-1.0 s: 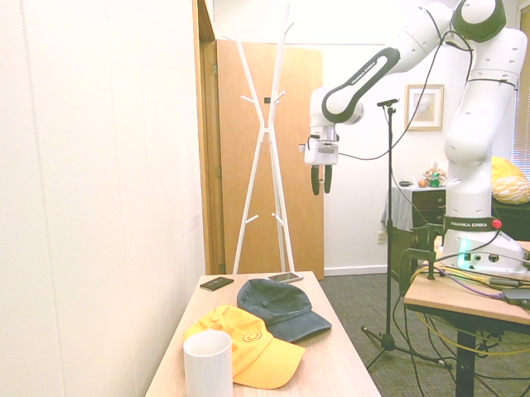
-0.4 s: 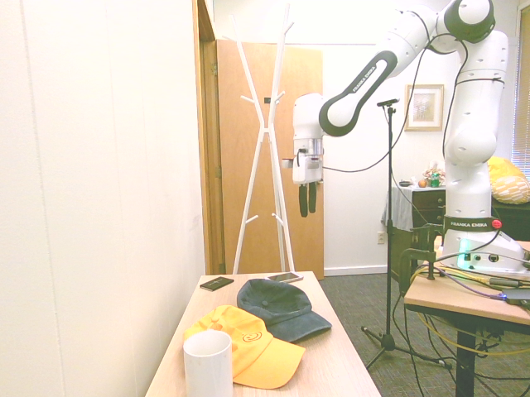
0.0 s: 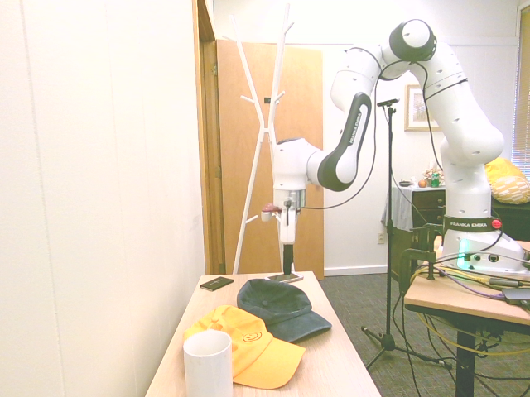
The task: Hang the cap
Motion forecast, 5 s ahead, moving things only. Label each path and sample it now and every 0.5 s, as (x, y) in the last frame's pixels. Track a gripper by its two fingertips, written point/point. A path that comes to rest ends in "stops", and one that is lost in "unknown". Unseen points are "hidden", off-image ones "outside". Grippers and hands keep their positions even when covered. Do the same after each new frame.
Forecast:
dark blue baseball cap: (282, 309) (282, 309) (282, 309) (282, 309) (276, 299) (264, 208) (278, 160) (291, 112) (291, 110) (287, 120) (285, 126)
robot gripper: (287, 276)/(288, 268) (278, 298)/(279, 288) (276, 300)/(277, 293) (276, 297)/(277, 294) (268, 276)/(269, 274) (270, 187)/(271, 185) (276, 143)/(277, 142) (282, 99)/(283, 99) (283, 100)/(285, 99) (284, 111)/(286, 110) (284, 118)/(287, 117)

